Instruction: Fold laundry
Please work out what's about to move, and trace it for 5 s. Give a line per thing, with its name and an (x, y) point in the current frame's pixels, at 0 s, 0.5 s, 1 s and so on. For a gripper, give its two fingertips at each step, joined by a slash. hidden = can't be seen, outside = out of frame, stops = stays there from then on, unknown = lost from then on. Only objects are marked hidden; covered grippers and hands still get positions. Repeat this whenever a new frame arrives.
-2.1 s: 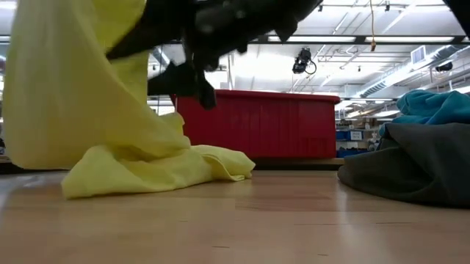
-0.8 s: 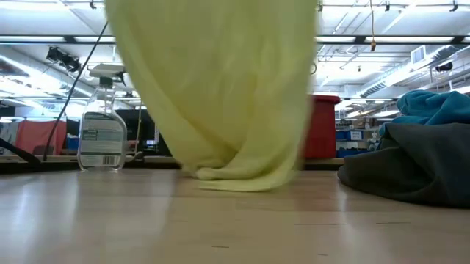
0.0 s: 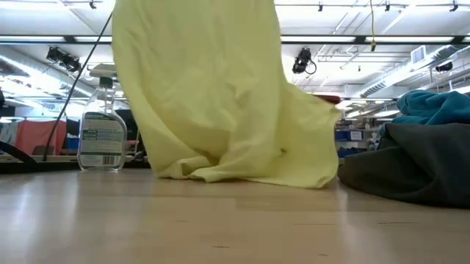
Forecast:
yellow T-shirt: (214, 95) (217, 84) (220, 88) (223, 91) (233, 186) (235, 209) (235, 209) (235, 209) (234, 209) (231, 208) (229, 207)
robot's left gripper: outside outside outside outside outside (55, 55)/(47, 37) outside outside outside outside outside
robot's right gripper: outside outside outside outside outside (203, 40)/(218, 63) (173, 114)/(187, 130) (162, 98)/(182, 119) (170, 71)/(197, 102) (181, 71)/(202, 95) (148, 103)/(162, 116)

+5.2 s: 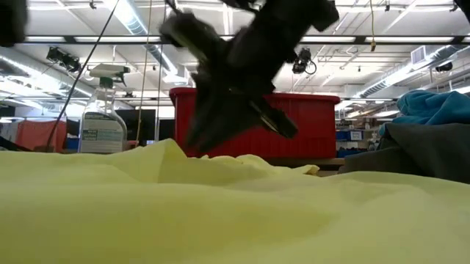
yellow T-shirt: (228, 207) (228, 207) (231, 209) (231, 210) (231, 210) (231, 210) (222, 205) (204, 192) (228, 210) (220, 210) (217, 210)
robot's left gripper: outside (62, 186)/(65, 183) (84, 185)/(89, 187) (96, 136)/(100, 133) outside outside outside outside outside outside outside
robot's right gripper: (185, 146)/(195, 153) (226, 190)/(231, 192) (245, 197)/(249, 198) (249, 179)/(253, 180) (241, 149)/(246, 153) (239, 125)/(260, 144) (249, 123)/(267, 141) (272, 109)/(284, 124) (268, 113)/(283, 129) (320, 197)/(327, 202) (185, 90)/(190, 98)

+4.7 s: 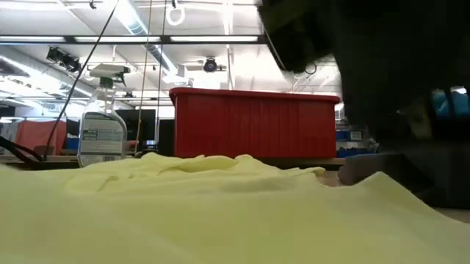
robot's left gripper: outside outside (123, 129)/(132, 120) (145, 134)/(157, 126) (159, 140)/(170, 134) (176, 154)/(186, 147) (183, 150)/(192, 143) (176, 154)/(186, 149) (190, 135)/(197, 127) (237, 143)/(241, 137) (236, 168)/(242, 165)
robot's right gripper: (349, 127)/(356, 142) (188, 128)/(191, 132) (224, 143)/(224, 144) (221, 157)/(221, 157) (236, 140)/(236, 140) (283, 174)/(283, 174) (351, 144)/(351, 144) (266, 166)/(266, 166) (271, 138)/(271, 139) (269, 148)/(268, 150) (279, 152)/(278, 154)

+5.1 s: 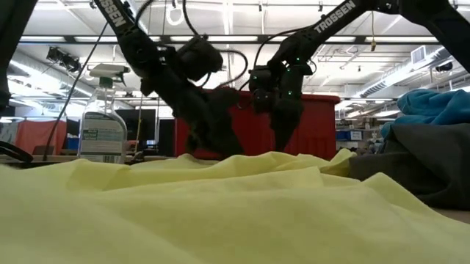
yellow T-shirt: (220, 208) (220, 208) (220, 208) (220, 202) (218, 205) (218, 207) (219, 208) (217, 208) (211, 211) stops
robot's left gripper: (239, 159)/(244, 155) (234, 170)/(240, 167) (238, 166)/(238, 166) (223, 105)/(223, 105) (152, 120)/(152, 120) (136, 128)/(140, 127) (165, 130)/(176, 125) (164, 179)/(171, 178) (144, 161)/(152, 161) (198, 112)/(203, 105) (162, 111)/(171, 98)
robot's right gripper: (278, 151)/(277, 154) (267, 163)/(266, 164) (267, 174)/(267, 174) (261, 127)/(261, 127) (211, 132)/(211, 132) (195, 144)/(197, 144) (210, 112)/(218, 119) (231, 114)/(238, 121) (252, 136)/(258, 139) (280, 132)/(283, 135) (289, 130)/(287, 137)

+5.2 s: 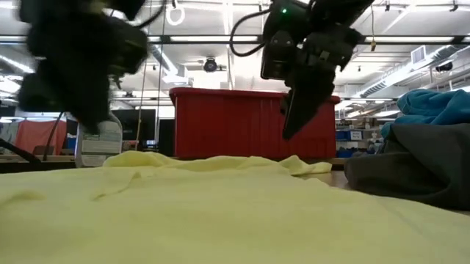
yellow T-shirt: (209, 212) (209, 211) (209, 205) (209, 205) (202, 206) (164, 211) (160, 179) (152, 120) (133, 130) (116, 151) (103, 191)
robot's left gripper: (102, 131)/(111, 118) outside (23, 157)/(24, 154) (252, 69)/(261, 39) (301, 209)/(323, 207) outside (246, 242)/(246, 241) outside outside outside outside
robot's right gripper: (288, 130)/(284, 139) (309, 144)/(308, 152) (327, 148)/(320, 160) (290, 125)/(288, 130) (302, 133)/(299, 136) (290, 145)/(288, 145) (303, 178)/(301, 178) (312, 132)/(312, 132) (302, 106)/(302, 106) (235, 127)/(235, 127) (205, 136)/(208, 138)

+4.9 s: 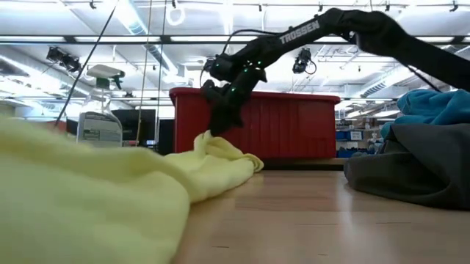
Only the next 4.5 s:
yellow T-shirt: (103, 191) (101, 191) (101, 195) (101, 198) (103, 198) (129, 200) (136, 200) stops
robot's left gripper: outside outside outside outside (32, 25)/(38, 13) (138, 40)/(145, 35) (199, 111)/(206, 107) (228, 125)/(235, 120) (231, 141)/(238, 137) (236, 143)/(236, 143)
robot's right gripper: (205, 135)/(207, 136) (225, 106)/(231, 112) (245, 95)/(248, 106) (205, 118)/(213, 132) (218, 186)/(227, 190) (271, 108)/(270, 120) (256, 112)/(262, 118) (255, 137)/(258, 140) (249, 149)/(253, 152) (245, 140)/(247, 143)

